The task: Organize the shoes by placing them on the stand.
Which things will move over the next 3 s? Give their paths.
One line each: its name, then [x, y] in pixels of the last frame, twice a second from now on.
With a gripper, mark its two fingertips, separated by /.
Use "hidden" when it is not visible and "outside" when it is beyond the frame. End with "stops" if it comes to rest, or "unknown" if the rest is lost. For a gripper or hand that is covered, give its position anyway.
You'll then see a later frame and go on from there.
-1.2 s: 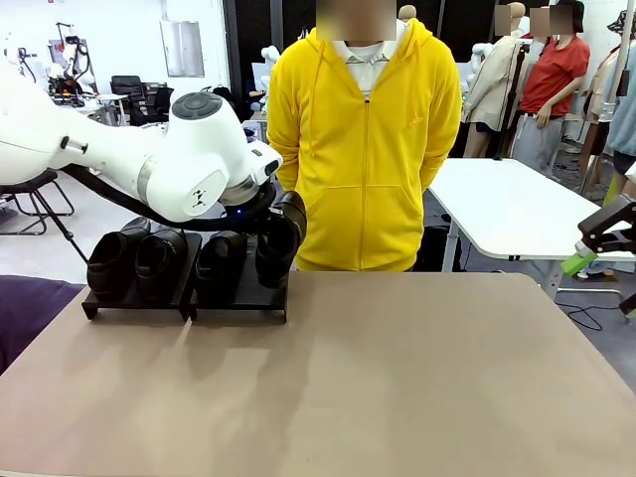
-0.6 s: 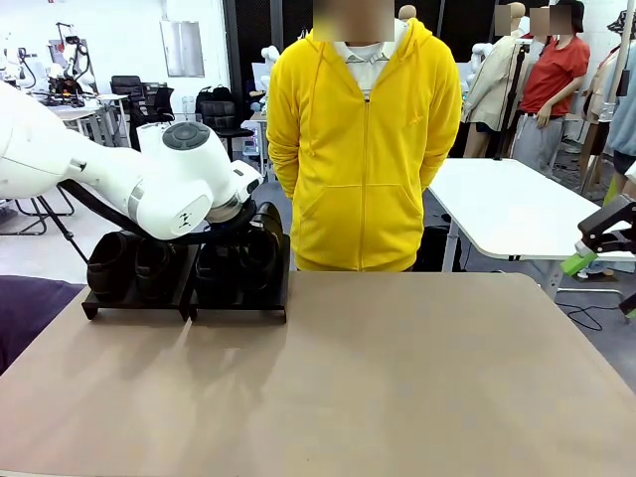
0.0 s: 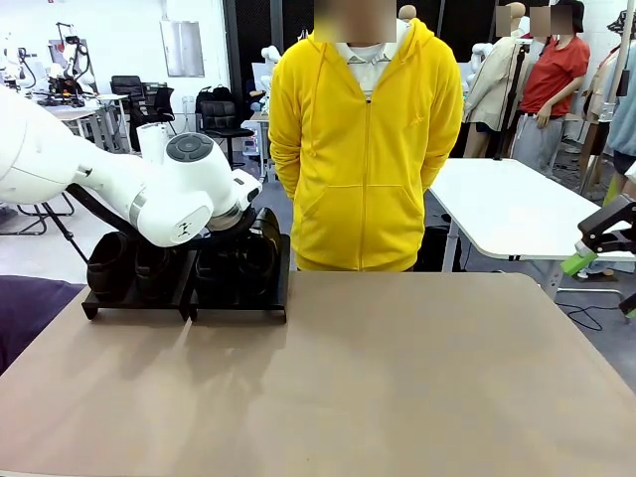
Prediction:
robot's left gripper: [243, 254]/[241, 254] [252, 250]/[236, 251] [271, 236]/[236, 239] [305, 245]/[262, 255] [201, 271]/[155, 296] [41, 293]/[13, 323] [84, 295]/[51, 319]

